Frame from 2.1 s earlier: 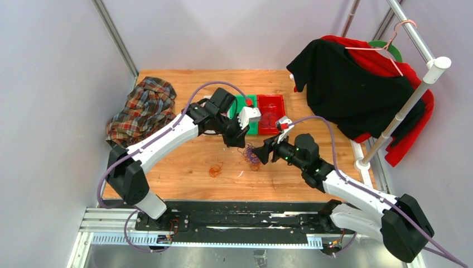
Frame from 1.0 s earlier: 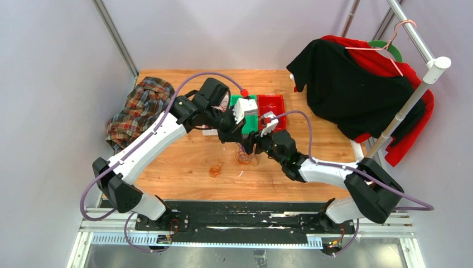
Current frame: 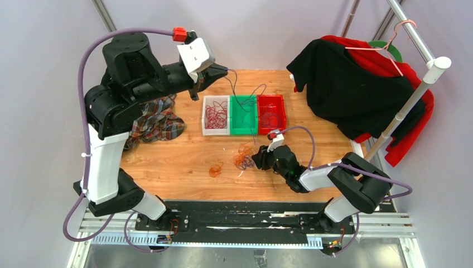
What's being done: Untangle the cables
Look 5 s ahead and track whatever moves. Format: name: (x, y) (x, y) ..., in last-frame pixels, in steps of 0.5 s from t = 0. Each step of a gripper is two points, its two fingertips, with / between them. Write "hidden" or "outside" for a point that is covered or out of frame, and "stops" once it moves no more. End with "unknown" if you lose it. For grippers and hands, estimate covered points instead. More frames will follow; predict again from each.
purple cable: (247, 104) (228, 77) (252, 91) (270, 99) (271, 110) (271, 116) stops
robot's left gripper: (228, 71)/(228, 71) (211, 28)/(211, 28) (246, 57)/(246, 57) (272, 67)/(272, 67) (274, 66)/(274, 66) (272, 90)/(272, 90) (275, 103)/(275, 103) (272, 113)/(272, 113) (271, 112)/(273, 116) (265, 92)/(273, 111) (235, 130)/(239, 148)
robot's right gripper: (252, 156)/(257, 155) (251, 162)/(259, 159) (262, 140)/(278, 137) (290, 129)/(307, 132) (296, 131)/(312, 135) (297, 132)/(311, 135) (299, 132)/(314, 136) (300, 132)/(314, 136) (301, 132)/(315, 136) (301, 132)/(315, 135) (295, 134)/(309, 136)

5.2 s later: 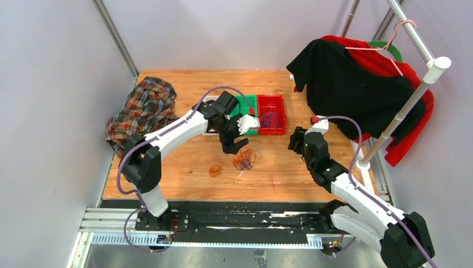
long orange cable: (246, 157) (246, 157) (246, 157) (247, 157) (246, 156) (241, 154) (236, 147) (240, 153) (243, 148) (240, 132) (226, 111)
purple cable: (245, 164) (245, 164) (245, 164) (245, 164) (243, 164) (238, 163) (230, 154) (237, 166) (239, 162) (234, 145) (221, 123)
robot's left gripper: (234, 137)/(237, 153) (238, 146)/(239, 158) (241, 150)/(241, 153) (240, 151)/(241, 152) (240, 148)/(242, 155) (239, 147)/(239, 147) (238, 136)/(238, 136) (243, 137)/(243, 137) (244, 118)/(244, 118) (233, 79)/(233, 79) (229, 69)/(229, 69)
robot's right gripper: (292, 136)/(305, 138) (289, 138)/(300, 139) (287, 138)/(297, 139) (286, 139)/(295, 140) (286, 139)/(295, 140) (275, 137)/(288, 137) (248, 137)/(262, 131) (236, 136)/(250, 129) (245, 147)/(257, 143) (257, 157)/(269, 154) (257, 149)/(271, 145)

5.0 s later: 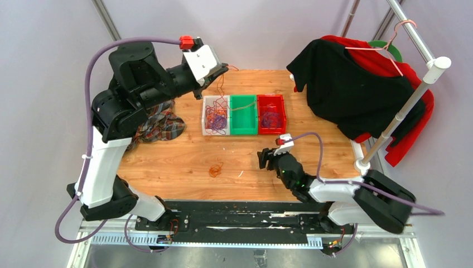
long orange cable: (225, 109) (229, 122) (228, 126) (241, 134) (239, 122) (238, 106) (229, 92) (235, 94) (233, 92) (234, 92) (229, 77)
purple cable: (217, 122) (231, 131) (227, 136) (248, 150) (246, 159) (250, 169) stops
robot's left gripper: (229, 67)/(229, 67) (231, 81)/(231, 81) (237, 88)/(237, 88) (240, 92)/(240, 92) (240, 84)/(240, 84) (236, 68)/(236, 68) (226, 36)/(226, 36) (230, 39)/(230, 39) (235, 43)/(235, 43) (232, 40)/(232, 40) (213, 10)/(213, 10)
robot's right gripper: (258, 152)/(271, 148) (244, 134)/(255, 123) (230, 138)/(240, 126) (225, 128)/(232, 121) (233, 143)/(237, 140) (242, 157)/(245, 154) (250, 166)/(252, 164) (238, 144)/(250, 135) (227, 141)/(239, 129) (226, 142)/(233, 135) (241, 158)/(244, 156)

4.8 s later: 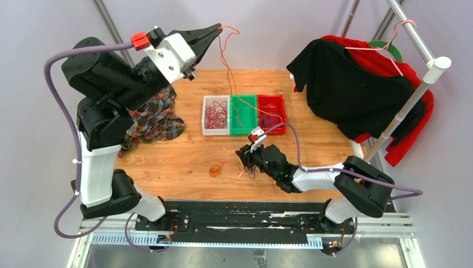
long orange cable: (237, 89) (215, 56) (241, 96) (256, 93) (253, 98) (250, 103) (250, 98) (249, 98) (246, 106) (242, 107) (235, 103)
robot's left gripper: (222, 26)/(222, 26) outside (241, 33)/(241, 33) (255, 47)/(255, 47) (257, 43)/(257, 43) (252, 64)/(252, 64) (250, 51)/(250, 51) (250, 49)/(250, 49) (246, 69)/(246, 69) (242, 75)/(242, 75) (228, 66)/(228, 66)
robot's right gripper: (236, 151)/(239, 149) (245, 165)/(249, 163) (249, 150)/(260, 145) (267, 149)/(279, 147) (267, 153)/(282, 150) (269, 148)/(285, 144) (271, 147)/(287, 143) (272, 147)/(287, 144) (274, 147)/(289, 144) (271, 141)/(287, 138) (267, 135)/(282, 132)

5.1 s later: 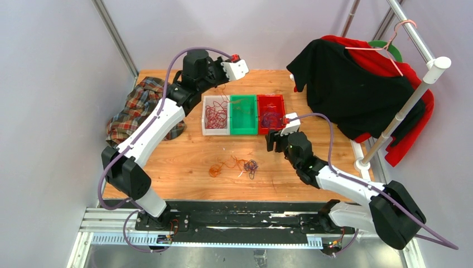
long orange cable: (234, 102) (239, 108) (245, 115) stops
robot's left gripper: (228, 66)/(228, 66) (234, 71)/(234, 71) (249, 84)/(249, 84) (249, 88)/(249, 88) (249, 102)/(249, 102) (248, 104)/(250, 110) (230, 86)/(238, 102) (226, 96)/(231, 103) (228, 101)/(233, 107) (230, 103)/(233, 107) (236, 113)/(236, 113)
robot's right gripper: (266, 135)/(281, 131) (265, 135)/(280, 131) (266, 128)/(282, 125) (252, 115)/(267, 110) (275, 132)/(291, 130) (276, 134)/(292, 132) (275, 136)/(290, 134) stops

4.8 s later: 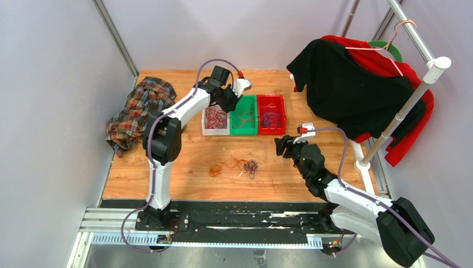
coiled orange cable: (223, 167) (223, 167) (223, 167) (223, 167) (223, 167) (223, 167) (223, 167) (223, 165) (227, 154) (230, 148) (233, 146)
robot's left gripper: (235, 109)/(235, 110) (240, 112)/(240, 112) (244, 112)/(244, 112) (244, 108)/(245, 110) (235, 95)/(244, 112) (211, 141)/(217, 159) (211, 158)/(216, 169) (212, 165)/(212, 165) (219, 133)/(219, 133) (224, 140)/(224, 140) (229, 143)/(229, 143)
robot's right gripper: (276, 138)/(287, 136) (277, 137)/(288, 136) (278, 137)/(288, 136) (278, 139)/(287, 138) (277, 138)/(288, 136) (276, 136)/(288, 134) (275, 137)/(287, 135) (274, 138)/(284, 136) (242, 141)/(255, 133) (226, 141)/(239, 131) (225, 132)/(240, 123)

